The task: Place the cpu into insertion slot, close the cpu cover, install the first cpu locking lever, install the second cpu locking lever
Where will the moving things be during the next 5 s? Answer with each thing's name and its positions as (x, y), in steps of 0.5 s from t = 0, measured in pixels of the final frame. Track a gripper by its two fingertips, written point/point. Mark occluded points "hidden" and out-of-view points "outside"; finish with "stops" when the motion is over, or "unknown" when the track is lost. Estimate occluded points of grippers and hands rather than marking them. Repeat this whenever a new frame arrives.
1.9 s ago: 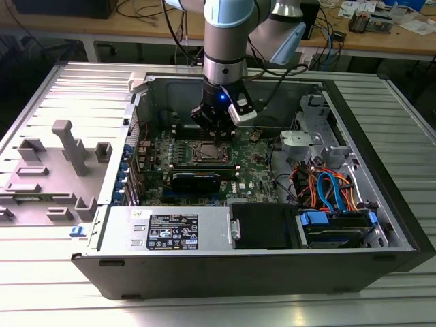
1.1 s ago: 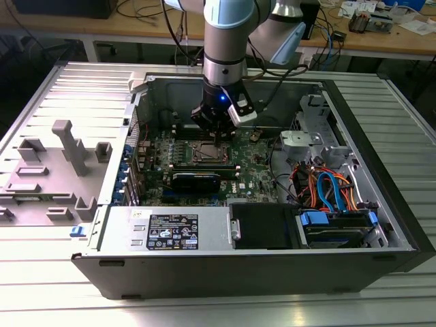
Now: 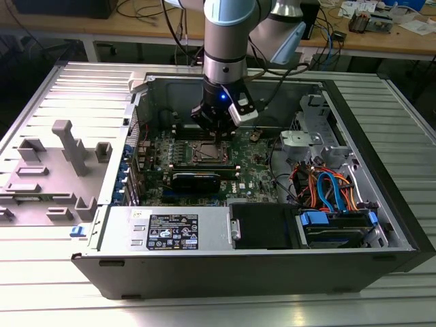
gripper: (218, 143)/(218, 143) (218, 146)/(218, 146) (218, 146)/(218, 146) (218, 146)/(218, 146) (218, 146)/(218, 146) (219, 148)/(218, 148) (219, 147)/(219, 147) (219, 149)/(219, 149) (219, 151)/(219, 151) stops

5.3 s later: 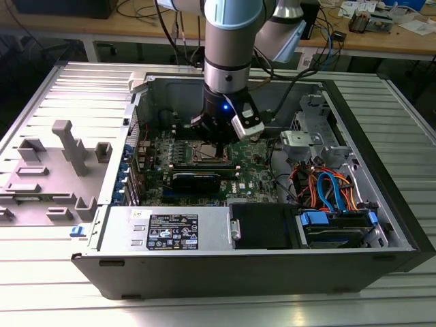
gripper: (220, 154)/(219, 154) (219, 154)/(219, 154) (216, 155)/(215, 155) (216, 155)/(215, 155) (216, 155)/(215, 155) (216, 155)/(215, 155) (216, 155)/(215, 155) (215, 155)/(215, 155) (214, 156)/(213, 156) (208, 155)/(208, 155) (206, 155)/(206, 155)

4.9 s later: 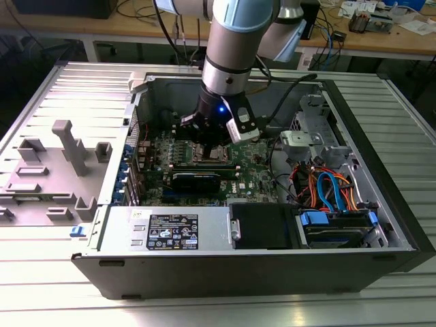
gripper: (206, 155)/(206, 155) (205, 157)/(205, 157) (202, 156)/(202, 156) (199, 157)/(199, 157) (199, 158)/(199, 158) (199, 158)/(199, 158) (199, 158)/(199, 158) (199, 158)/(199, 158) (198, 159)/(197, 159) stops

